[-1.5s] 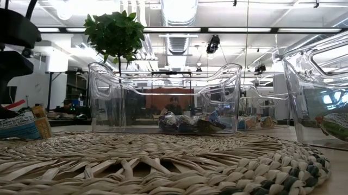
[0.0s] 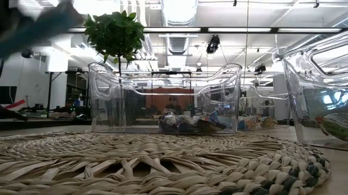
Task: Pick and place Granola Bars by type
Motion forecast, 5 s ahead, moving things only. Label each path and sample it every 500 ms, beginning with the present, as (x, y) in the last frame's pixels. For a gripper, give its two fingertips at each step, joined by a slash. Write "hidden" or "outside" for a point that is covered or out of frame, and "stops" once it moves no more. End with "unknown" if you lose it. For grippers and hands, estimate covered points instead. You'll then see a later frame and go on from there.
blue and yellow granola bar: (38, 31) hidden hidden hidden hidden hidden (242, 38) (252, 72) (252, 96) (255, 117) (257, 120)
robot's left gripper: (15, 45)/(15, 45) outside outside outside outside outside outside outside outside outside outside
robot's right gripper: outside outside outside outside outside outside (236, 38)/(236, 38) (242, 77)/(242, 77) (237, 99)/(238, 99) (245, 113)/(245, 113) (238, 110)/(241, 110)

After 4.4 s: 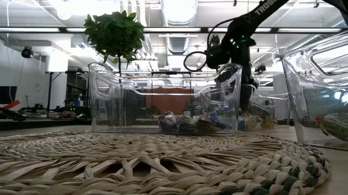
robot's left gripper: outside outside outside outside (81, 1)/outside (86, 24)/(79, 13) (86, 31)/(79, 21) (85, 33)/(78, 22) (84, 45)/(80, 36) (85, 47)/(80, 39) (85, 48)/(81, 40)
robot's right gripper: (243, 111)/(243, 111) (243, 114)/(245, 114) (216, 81)/(220, 86) (219, 26)/(221, 39) (254, 1)/(247, 20) (278, 24)/(268, 37) (287, 34)/(275, 46) (284, 43)/(275, 53) (276, 48)/(273, 56) (275, 52)/(272, 59) (275, 52)/(272, 59)

